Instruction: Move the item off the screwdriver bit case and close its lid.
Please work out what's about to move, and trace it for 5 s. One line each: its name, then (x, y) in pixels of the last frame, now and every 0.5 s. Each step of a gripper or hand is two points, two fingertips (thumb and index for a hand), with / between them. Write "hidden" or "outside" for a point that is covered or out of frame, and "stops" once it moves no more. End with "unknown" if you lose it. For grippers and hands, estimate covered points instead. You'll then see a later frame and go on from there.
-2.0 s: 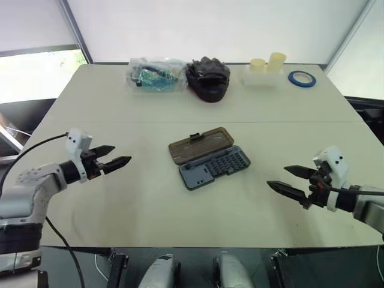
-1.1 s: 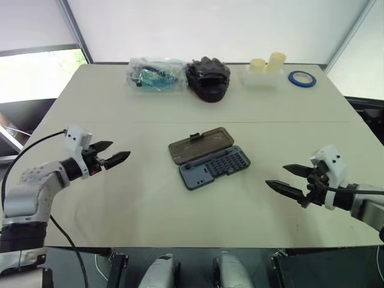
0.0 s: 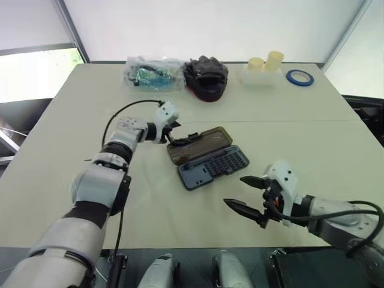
screwdriver bit case with brown lid: (208, 158) (209, 157) (208, 161) (202, 166) (199, 175) stops
left gripper: (192, 141)/(181, 125) (183, 150)/(185, 145) (178, 153)/(181, 149) (176, 153)/(178, 149) (175, 157)/(177, 152) (175, 155)/(176, 147) (176, 150)/(173, 138) (175, 188)/(175, 183) (177, 194)/(177, 192) stops
right gripper: (223, 199)/(239, 179) (230, 196)/(250, 176) (232, 193)/(251, 174) (235, 191)/(254, 172) (233, 187)/(253, 169) (233, 177)/(253, 160) (235, 164)/(254, 149) (225, 150)/(241, 134) (221, 154)/(231, 139) (220, 155)/(224, 144) (220, 155)/(217, 149)
human hand: outside outside (371, 80)/(360, 80) (365, 112)/(367, 118) outside outside outside outside outside outside (375, 125)/(377, 133)

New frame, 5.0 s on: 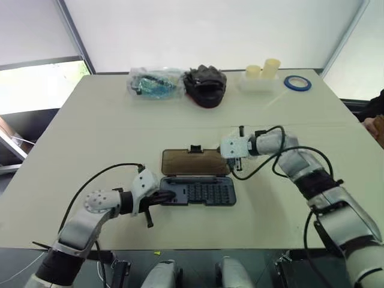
screwdriver bit case with brown lid: (197, 178) (197, 175) (197, 173) (197, 171) (197, 171) (195, 173) (193, 174) (194, 175) (194, 176) (188, 178) (194, 161)
left gripper: (175, 196)/(175, 193) (156, 160)/(157, 157) (154, 143)/(155, 140) (170, 146)/(171, 143) (185, 136)/(185, 135) (183, 151)/(183, 149) (171, 178)/(170, 176) (174, 186)/(174, 183) (177, 193)/(177, 191) (179, 197)/(178, 194) (182, 180)/(182, 177)
right gripper: (220, 155)/(217, 149) (222, 152)/(219, 146) (222, 150)/(221, 142) (222, 153)/(229, 140) (240, 126)/(260, 102) (244, 131)/(263, 112) (226, 145)/(239, 126) (218, 154)/(226, 137) (209, 162)/(214, 148) (211, 163)/(209, 154) (221, 142)/(218, 136)
human hand: (375, 125)/(377, 133) outside outside outside outside outside outside outside (382, 134)/(382, 143) (355, 120)/(361, 133) (364, 112)/(365, 123)

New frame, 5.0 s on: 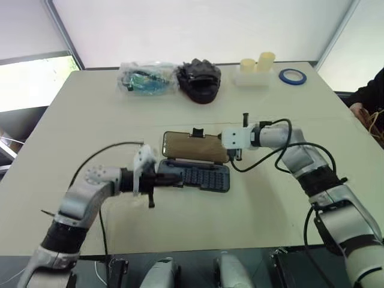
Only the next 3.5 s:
screwdriver bit case with brown lid: (194, 161) (194, 163) (194, 164) (195, 171) (196, 178) stops
left gripper: (182, 180)/(182, 177) (180, 148)/(180, 145) (173, 143)/(173, 140) (174, 163)/(174, 160) (175, 182)/(175, 179) (182, 186)/(182, 184) (190, 174)/(191, 172) (197, 164)/(199, 162)
right gripper: (221, 142)/(218, 136) (221, 142)/(217, 136) (220, 142)/(216, 136) (233, 132)/(241, 120) (246, 122)/(265, 104) (229, 148)/(243, 135) (210, 172)/(218, 165) (194, 191)/(197, 188)

